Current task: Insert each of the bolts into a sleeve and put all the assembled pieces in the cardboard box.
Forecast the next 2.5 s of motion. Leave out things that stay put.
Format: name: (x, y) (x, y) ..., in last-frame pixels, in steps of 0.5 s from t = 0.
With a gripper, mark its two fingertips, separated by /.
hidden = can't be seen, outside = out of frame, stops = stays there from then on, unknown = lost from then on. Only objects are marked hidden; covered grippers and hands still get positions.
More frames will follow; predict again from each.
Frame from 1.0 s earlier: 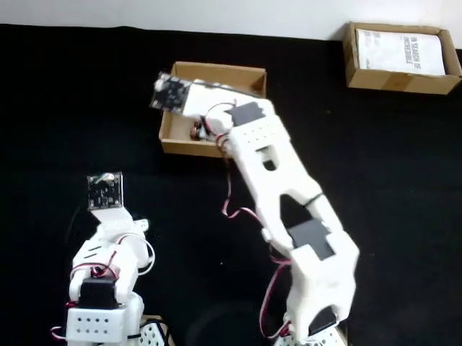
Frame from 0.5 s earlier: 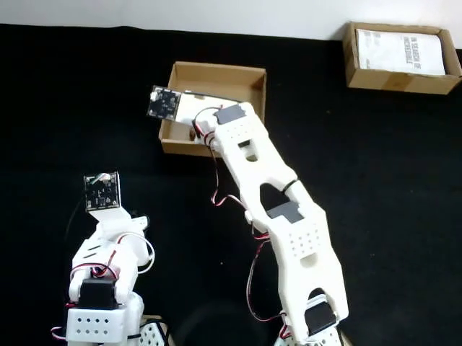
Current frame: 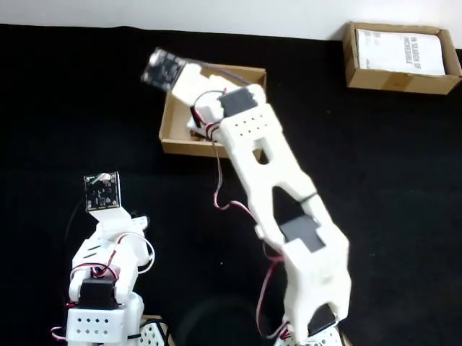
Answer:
left gripper: (134, 215)/(145, 219) (133, 214)/(144, 219) (130, 222)/(141, 226) (121, 243)/(132, 243) stops
right gripper: (201, 136)/(215, 120) (231, 142)/(258, 125) (263, 198)/(294, 189) (285, 231)/(305, 228) (288, 243)/(305, 241) (293, 241)/(310, 242)

